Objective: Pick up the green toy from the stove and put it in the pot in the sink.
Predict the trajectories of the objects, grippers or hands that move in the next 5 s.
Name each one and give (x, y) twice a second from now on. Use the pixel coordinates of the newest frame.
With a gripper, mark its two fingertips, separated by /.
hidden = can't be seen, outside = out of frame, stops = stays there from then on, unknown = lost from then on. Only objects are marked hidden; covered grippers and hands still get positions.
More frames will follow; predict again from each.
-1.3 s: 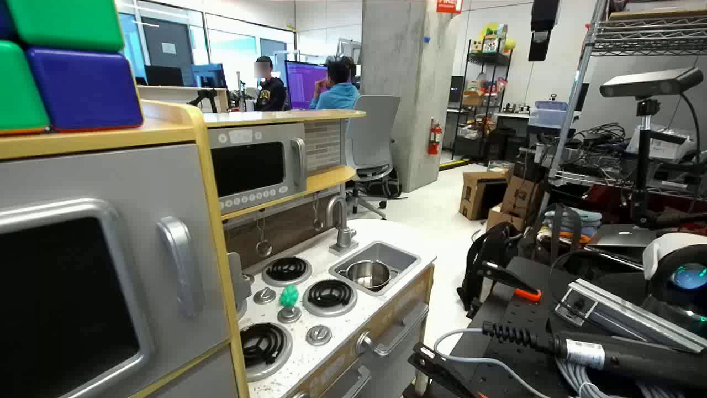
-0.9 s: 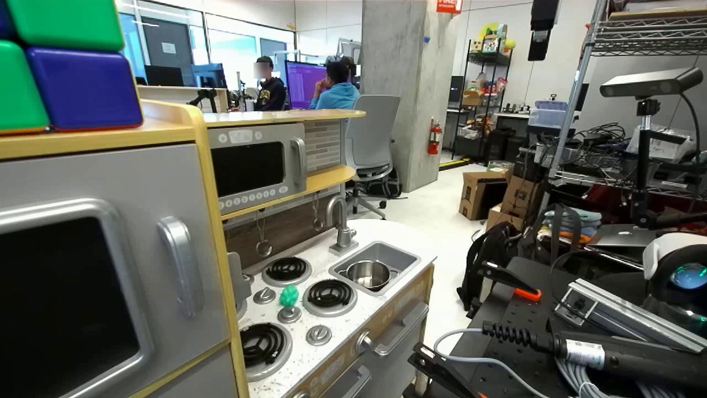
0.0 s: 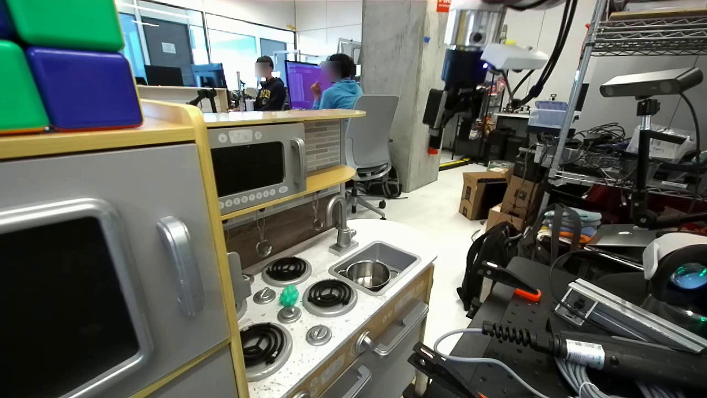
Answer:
gripper: (463, 139)/(437, 146) (445, 161)/(417, 170) (433, 186)/(399, 187) (383, 228)/(346, 229) (359, 246)/(323, 248) (356, 246)/(320, 248) (333, 262)/(295, 262) (319, 276)/(282, 277) (310, 285)/(274, 287) (304, 294)/(276, 296) (301, 289)/(284, 289)

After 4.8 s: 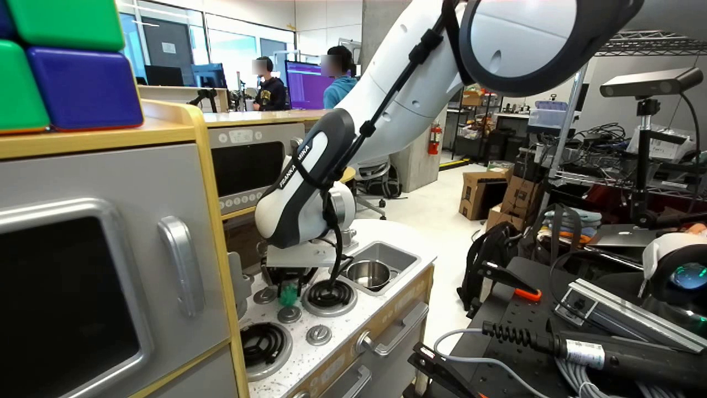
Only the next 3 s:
green toy: (288, 295) (311, 271) (329, 272) (346, 274) (362, 277) (368, 280) (374, 284)
gripper: (299, 293)/(281, 294) (317, 273)/(302, 272) (359, 265)/(346, 263) (368, 274)/(354, 272) (371, 278)/(358, 276) (379, 280)/(358, 277) (384, 280)/(353, 277)

